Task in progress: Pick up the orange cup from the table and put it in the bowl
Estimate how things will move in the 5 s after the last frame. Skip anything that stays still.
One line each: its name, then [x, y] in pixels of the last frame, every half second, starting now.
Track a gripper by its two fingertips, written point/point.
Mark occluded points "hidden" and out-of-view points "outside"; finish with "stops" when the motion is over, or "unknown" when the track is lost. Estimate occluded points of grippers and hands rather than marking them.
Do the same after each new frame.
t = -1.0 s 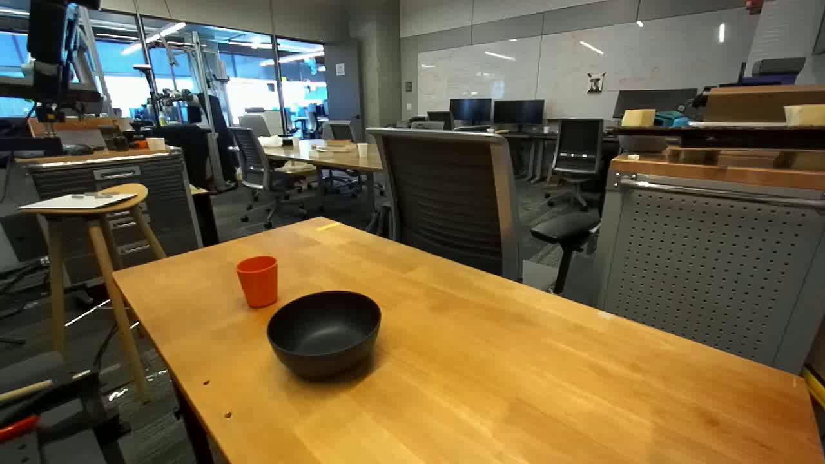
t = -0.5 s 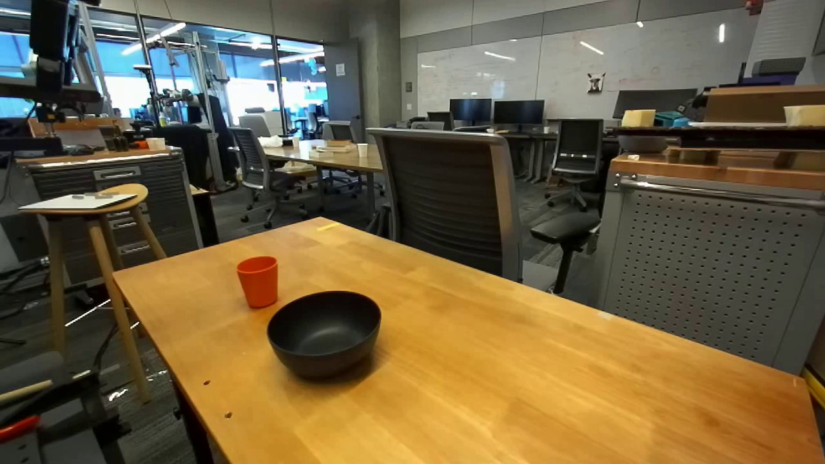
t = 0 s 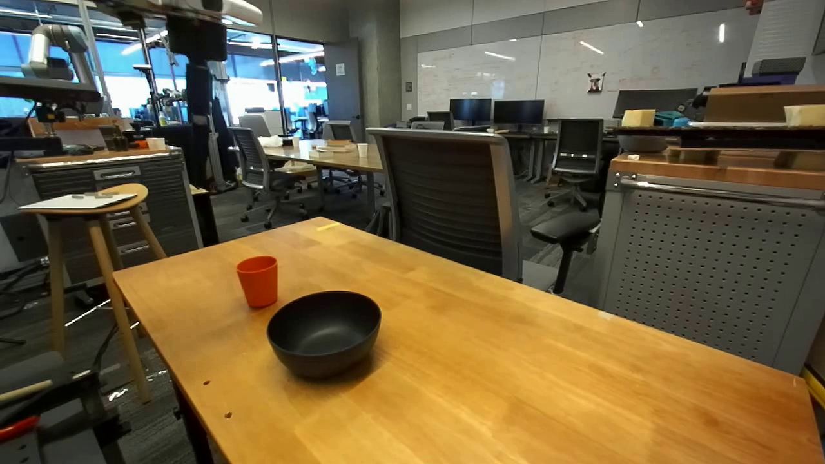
orange cup: [258, 282] [258, 282] [258, 282] [258, 280] [259, 276] [262, 256] [266, 218] [263, 222] [289, 243] [331, 265] [336, 297]
gripper: [200, 139]/[202, 130] [250, 205]/[247, 195] [256, 252]/[254, 241] [269, 281]/[270, 268] [265, 280]/[267, 274] [255, 265]/[255, 264] [258, 212]/[259, 211] [248, 208]/[250, 207] [260, 240]/[263, 240] [318, 259]/[320, 258] [320, 298]/[322, 297]

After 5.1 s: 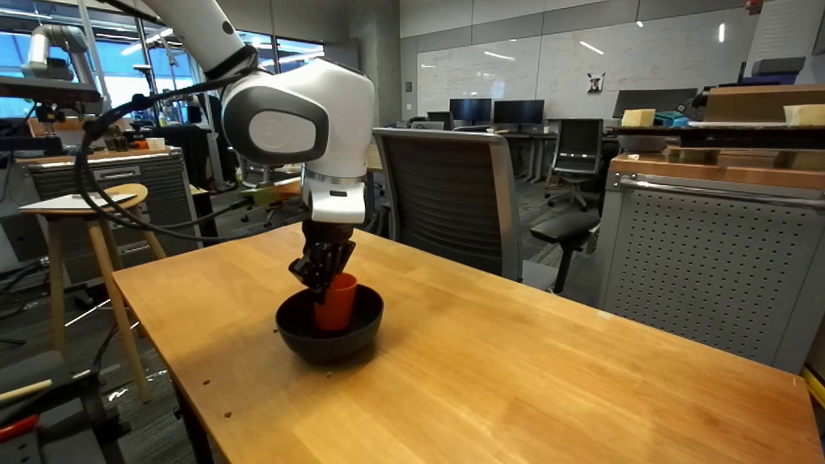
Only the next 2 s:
orange cup: [335, 302] [327, 302] stops
gripper: [319, 303]/[321, 301] [305, 307]/[319, 293] [275, 241]/[288, 221] [181, 159]/[185, 150] [113, 123]/[115, 117]

